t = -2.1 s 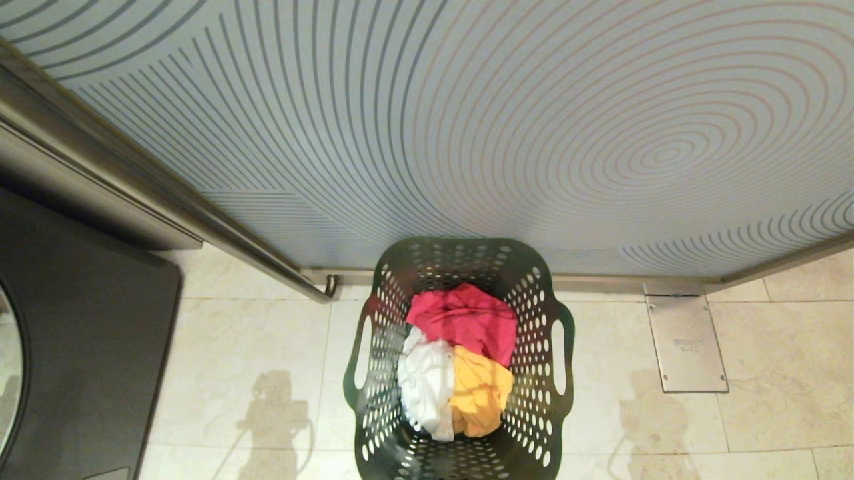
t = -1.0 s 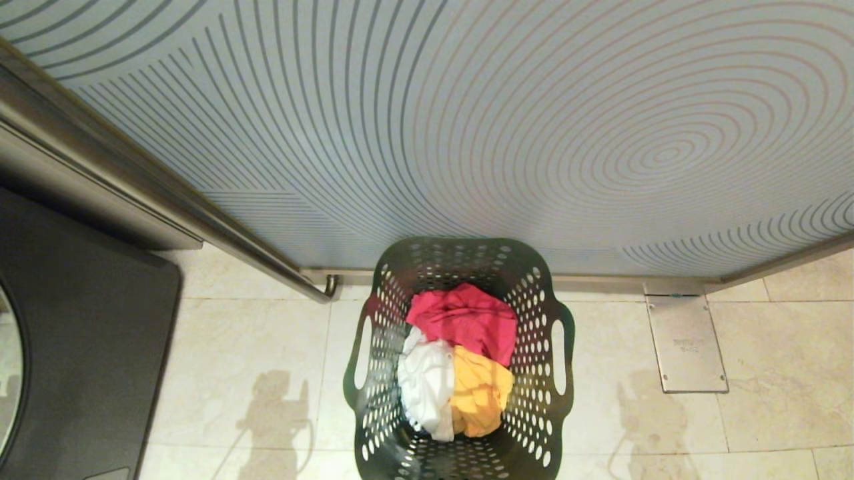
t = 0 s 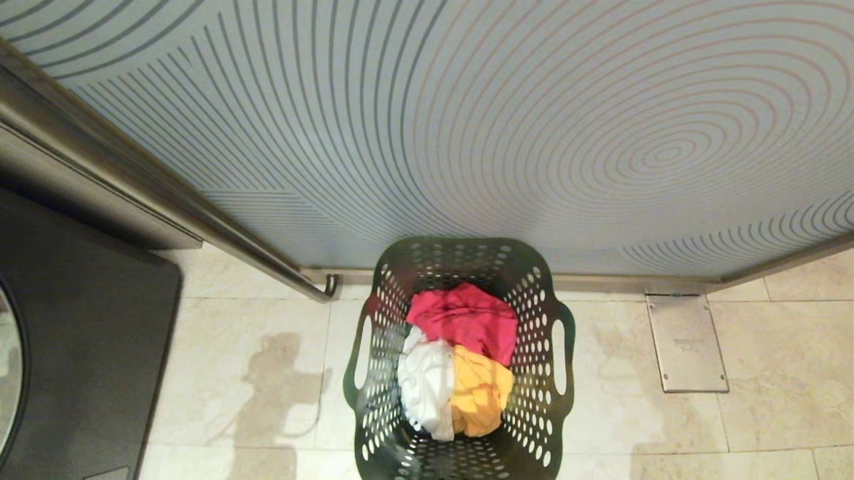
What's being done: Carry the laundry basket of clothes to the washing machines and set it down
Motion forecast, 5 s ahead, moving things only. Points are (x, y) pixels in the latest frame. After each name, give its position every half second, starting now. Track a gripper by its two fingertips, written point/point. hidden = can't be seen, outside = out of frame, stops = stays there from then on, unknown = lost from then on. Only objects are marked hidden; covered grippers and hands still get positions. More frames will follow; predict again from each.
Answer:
green perforated laundry basket with clothes: (459, 363) (459, 363) (459, 363) (459, 363) (457, 363) (440, 364) (440, 364) (443, 364) (447, 364) (451, 365) (457, 365)
robot's left gripper: outside outside (248, 420)/(310, 427) (290, 397)/(355, 401) (339, 361)/(396, 359) (356, 362)/(410, 350) (355, 372)/(412, 358) (363, 386)/(421, 373) (385, 392)/(442, 373) (394, 404)/(445, 387) (417, 401)/(433, 396)
robot's right gripper: outside (685, 341)/(732, 360) (624, 333)/(668, 353) (553, 321)/(596, 337) (509, 311)/(551, 329) (474, 310)/(516, 331) (474, 322)/(517, 343) (462, 340)/(503, 356) (461, 352)/(504, 367) (461, 355)/(504, 369) (458, 361)/(502, 375)

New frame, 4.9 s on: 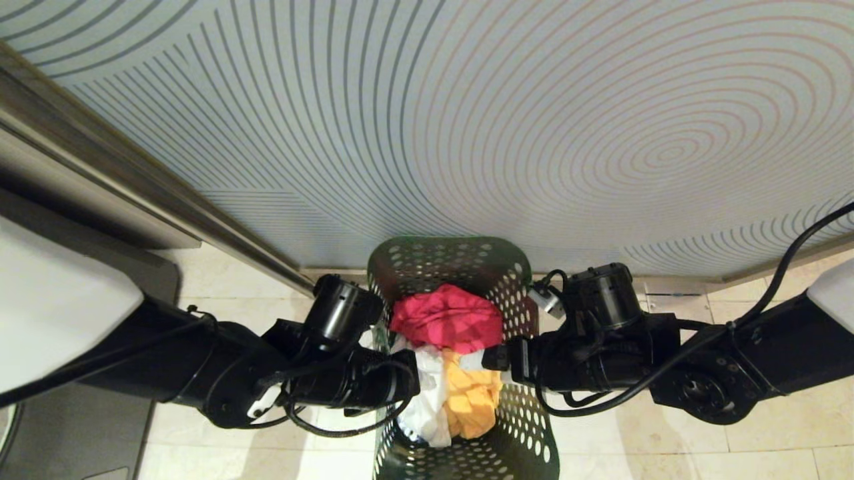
green perforated laundry basket with clothes: (455, 365) (470, 365) (466, 364) (458, 367) (466, 365) (469, 370) (471, 375) (472, 383) (462, 398) stops
robot's left gripper: (412, 402)/(436, 394) (423, 404)/(434, 401) (423, 409)/(434, 406) (424, 415)/(434, 413) (430, 414)/(439, 412) (425, 422)/(434, 419) (437, 432)/(447, 429) (450, 442)/(460, 440) (454, 448)/(464, 446) (460, 453)/(470, 452) (468, 467)/(479, 466)
robot's right gripper: (457, 361)/(501, 374) (463, 365)/(508, 379) (476, 374)/(499, 381) (488, 390)/(502, 394) (496, 392)/(510, 395) (501, 394)/(510, 396) (503, 405)/(513, 406) (505, 411)/(515, 412) (501, 419)/(511, 420) (490, 436)/(500, 435) (493, 439)/(503, 437)

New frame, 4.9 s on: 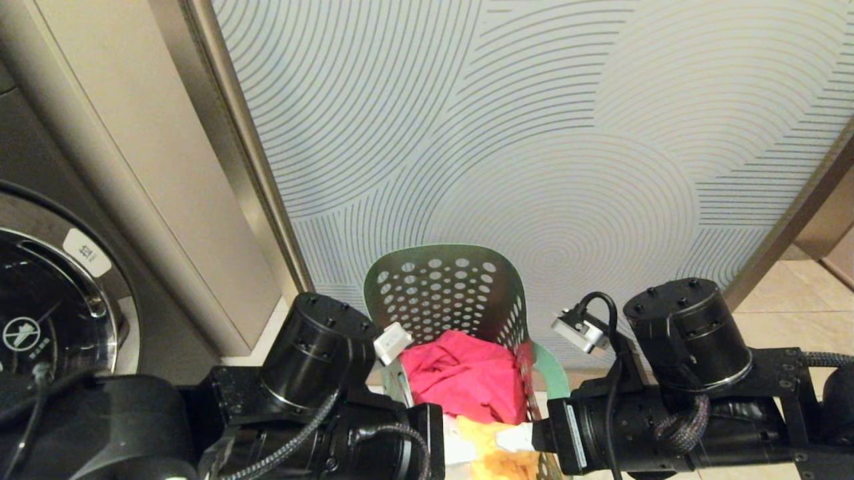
green perforated laundry basket with clothes: (459, 400) (460, 403) (462, 406) (463, 409) (462, 411) (464, 414) stops
robot's left gripper: (467, 465)/(478, 464) (472, 470)/(483, 469) (472, 470)/(483, 470) (475, 474)/(486, 473) outside stops

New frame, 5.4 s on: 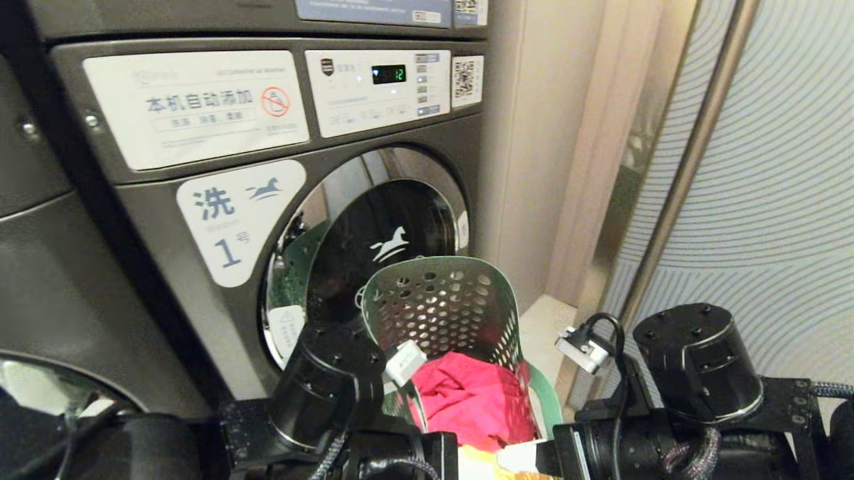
green perforated laundry basket with clothes: (458, 417) (456, 419) (455, 420) (454, 422) (457, 424) (468, 421) (486, 411) (509, 398) (529, 387) (547, 381) (547, 382)
robot's left gripper: outside outside outside outside outside outside (523, 452)/(534, 452) (550, 429)/(561, 428) (569, 415)/(580, 414) (581, 406)/(592, 405) (577, 404)/(587, 403)
robot's right gripper: (494, 455)/(502, 453) (489, 470)/(497, 467) (489, 476)/(498, 472) (489, 476)/(497, 472) (488, 475)/(497, 472) (502, 455)/(510, 453) (510, 433)/(517, 433) (534, 407)/(541, 407) (551, 388)/(557, 388) (560, 372)/(566, 373) (564, 375)/(570, 376)

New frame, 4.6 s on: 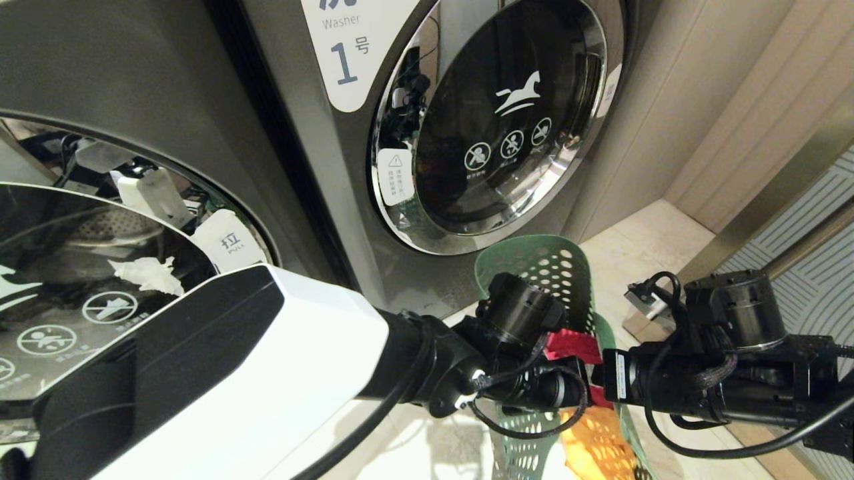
green perforated laundry basket with clothes: (551, 380) (546, 383) (543, 383) (547, 380) (552, 378) (554, 377) (555, 375) (560, 361) (559, 350) (549, 342) (550, 343)
robot's left gripper: (581, 405)/(592, 404) (574, 401)/(584, 399) (538, 380)/(546, 378) (534, 370)/(541, 369) (534, 372)/(539, 371) (520, 370)/(546, 364) (494, 343)/(538, 330) (463, 332)/(513, 314) (469, 324)/(525, 302) (481, 324)/(542, 302) (488, 332)/(550, 311)
robot's right gripper: (562, 369)/(568, 371) (565, 377)/(571, 378) (559, 375)/(564, 376) (561, 384)/(566, 385) (571, 374)/(576, 374) (579, 362)/(583, 363) (583, 357)/(587, 357) (585, 343)/(589, 343) (569, 309)/(573, 310) (535, 325)/(538, 325) (527, 330)/(531, 329)

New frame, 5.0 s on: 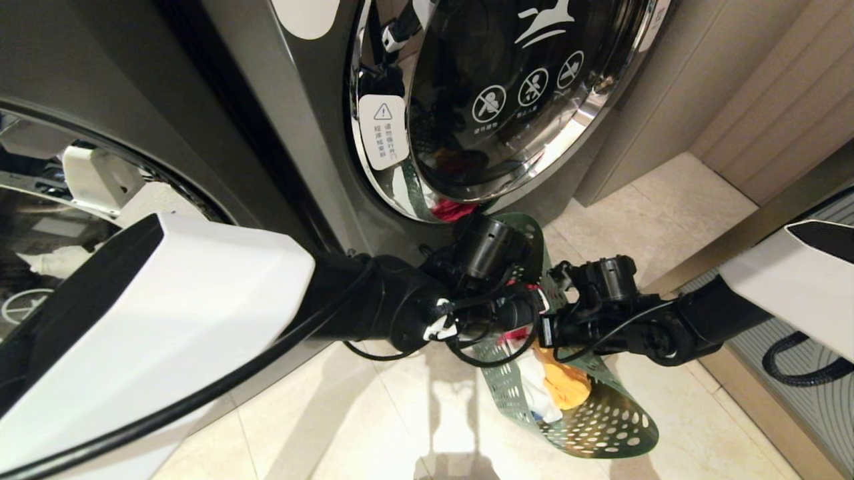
green perforated laundry basket with clothes: (550, 343) (541, 344) (539, 344) (539, 343) (542, 343) (554, 343) (562, 340) (566, 334) (569, 331) (569, 332) (574, 326)
robot's left gripper: (488, 332)/(550, 311) (457, 322)/(516, 298) (451, 317)/(510, 291) (449, 314)/(510, 287) (446, 311)/(507, 282) (441, 308)/(502, 277) stops
robot's right gripper: (527, 330)/(531, 329) (520, 327)/(523, 327) (520, 330)/(523, 329) (517, 332)/(526, 331) (518, 338)/(549, 335) (546, 327)/(588, 324) (574, 321)/(621, 320) (582, 308)/(628, 310) (599, 316)/(652, 314) (602, 319)/(648, 314) (608, 300)/(620, 298)

